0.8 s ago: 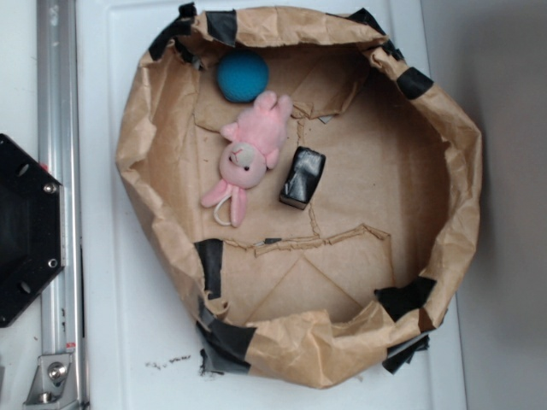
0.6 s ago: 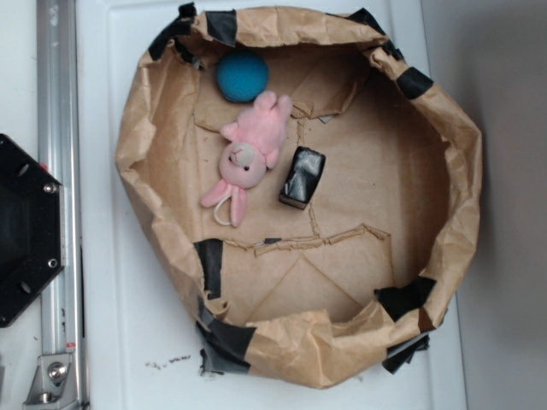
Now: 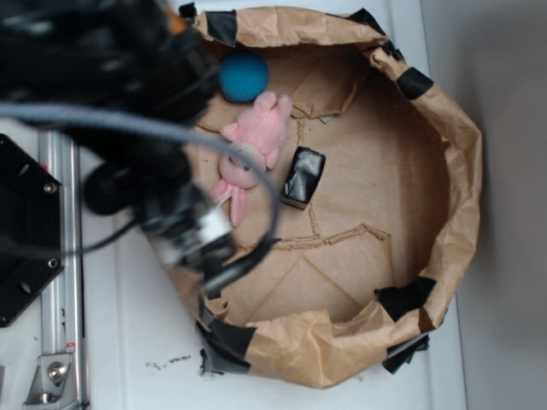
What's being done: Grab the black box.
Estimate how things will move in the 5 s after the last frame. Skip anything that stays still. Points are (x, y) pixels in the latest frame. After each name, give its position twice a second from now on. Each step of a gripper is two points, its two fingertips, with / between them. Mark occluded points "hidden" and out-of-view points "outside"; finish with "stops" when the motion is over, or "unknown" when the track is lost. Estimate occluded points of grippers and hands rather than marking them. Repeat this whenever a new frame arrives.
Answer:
black box: (303, 178) (298, 183) (273, 208) (264, 219) (270, 208) (276, 198) (280, 193) (279, 194) (279, 194) (279, 194) hidden
pink plush bunny: (250, 152) (248, 152) (238, 151) (234, 151) (238, 151) (240, 150) (247, 146) (244, 148) (241, 150) (241, 150) hidden
black robot gripper: (193, 239)/(144, 125) (345, 192)/(241, 103) (328, 228)/(240, 150) (307, 253)/(218, 168) (287, 256)/(203, 158) (296, 240)/(222, 141) (325, 221)/(260, 129) (323, 222)/(251, 131) (312, 214)/(231, 118) (314, 236)/(234, 152) (350, 256)/(282, 167)

